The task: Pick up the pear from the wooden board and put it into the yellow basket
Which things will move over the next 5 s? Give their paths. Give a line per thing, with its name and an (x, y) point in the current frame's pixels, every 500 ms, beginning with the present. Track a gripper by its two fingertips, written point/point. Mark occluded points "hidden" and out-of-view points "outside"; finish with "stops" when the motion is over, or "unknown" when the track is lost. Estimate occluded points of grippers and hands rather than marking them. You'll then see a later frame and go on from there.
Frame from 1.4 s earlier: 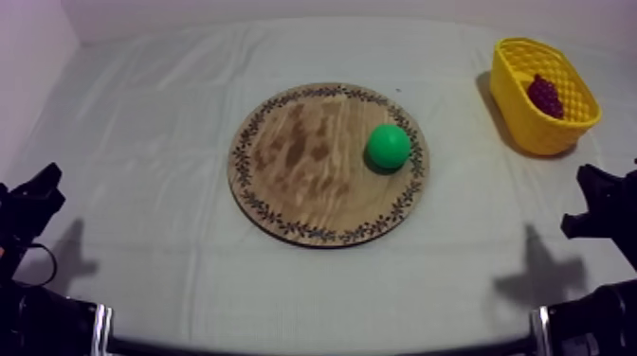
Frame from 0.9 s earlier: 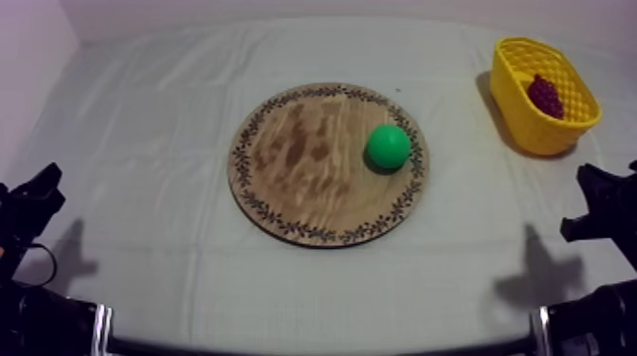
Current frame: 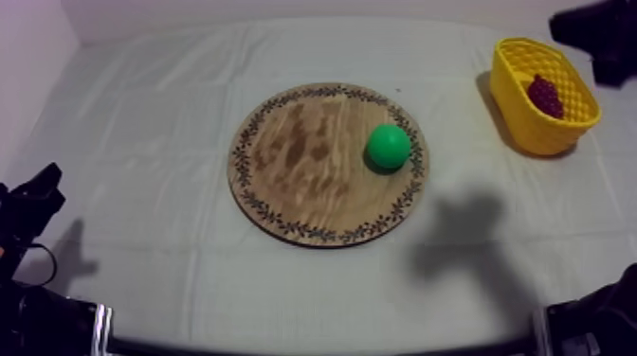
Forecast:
green pear: (388, 146) (388, 146) (388, 146) (388, 146) (388, 146) (388, 146) (393, 145) (424, 85) (477, 62) (537, 60) (558, 70)
robot's right gripper: (557, 26)/(558, 25) outside (408, 53)/(409, 53) (391, 83)/(411, 76) (371, 109)/(436, 85) (366, 147)/(425, 124) (371, 153)/(415, 136) (390, 115)/(429, 99) outside (543, 33)/(579, 28) (532, 77)/(568, 75)

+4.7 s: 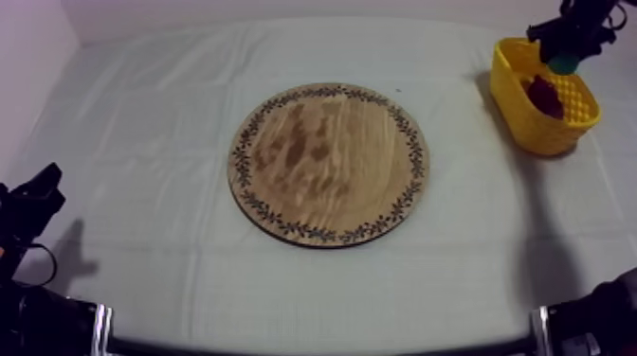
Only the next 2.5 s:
green pear: (564, 59) (553, 80) (541, 101) (535, 113) stops
robot's right gripper: (541, 59)/(575, 55) (522, 85)/(564, 83) (540, 61)/(585, 61) (578, 65)/(614, 64) (588, 147)/(600, 144) (584, 178)/(584, 178)

